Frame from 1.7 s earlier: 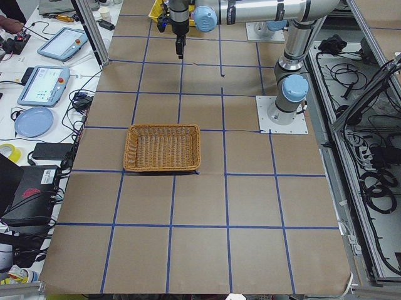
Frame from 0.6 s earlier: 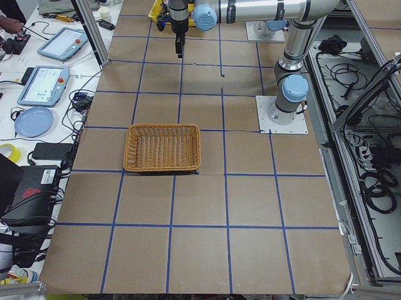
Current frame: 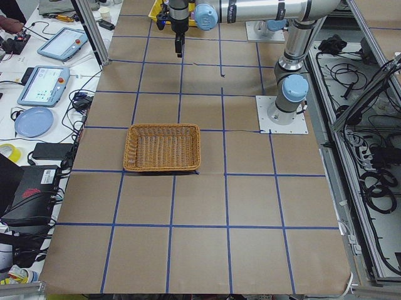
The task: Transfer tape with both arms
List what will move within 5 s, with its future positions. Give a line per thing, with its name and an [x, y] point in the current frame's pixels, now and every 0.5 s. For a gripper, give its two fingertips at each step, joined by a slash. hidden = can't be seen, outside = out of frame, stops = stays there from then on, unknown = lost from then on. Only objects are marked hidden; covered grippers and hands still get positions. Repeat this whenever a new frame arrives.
robot's right gripper: outside outside outside outside outside [185, 5]/outside [187, 9]/[183, 4] [186, 8]/[185, 6] [183, 1]/outside outside [172, 23]/[171, 21]

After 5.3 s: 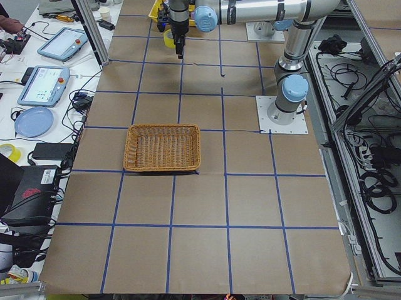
yellow tape roll: [172, 39] [177, 51] [180, 60] [180, 61] [180, 61] [180, 61] [180, 61] [180, 61] [180, 61] [179, 61] [176, 67]
robot's left gripper: [181, 59]/[183, 46] [181, 59]/[183, 46] [181, 59]/[183, 46] [180, 60]/[182, 48] [180, 62]/[182, 49] [181, 62]/[182, 49] [182, 59]/[183, 47] [182, 60]/[182, 49] [179, 67]/[180, 56] [178, 71]/[179, 62] [179, 68]/[179, 66]
robot's right gripper: [175, 41]/[174, 39] [180, 61]/[179, 59] [182, 66]/[181, 63] [179, 51]/[175, 42] [183, 13]/[182, 4] outside outside stops

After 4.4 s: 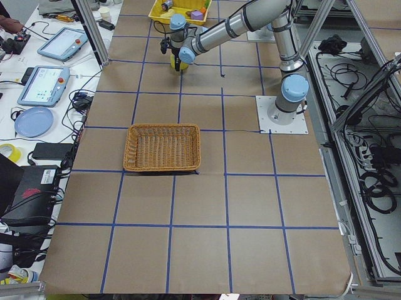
yellow tape roll: [180, 61] [176, 66] [173, 72] [169, 93] [168, 116] [169, 128] [171, 139] [170, 142] [170, 145] stops
robot's left gripper: [178, 71]/[179, 61] [179, 68]/[179, 66] [172, 76]/[173, 73] [165, 101]/[165, 98] [166, 130]/[167, 126] [170, 146]/[171, 142] [169, 154]/[170, 150] [164, 157]/[165, 151] [160, 128]/[161, 113] [172, 86]/[171, 72] [183, 65]/[184, 51]

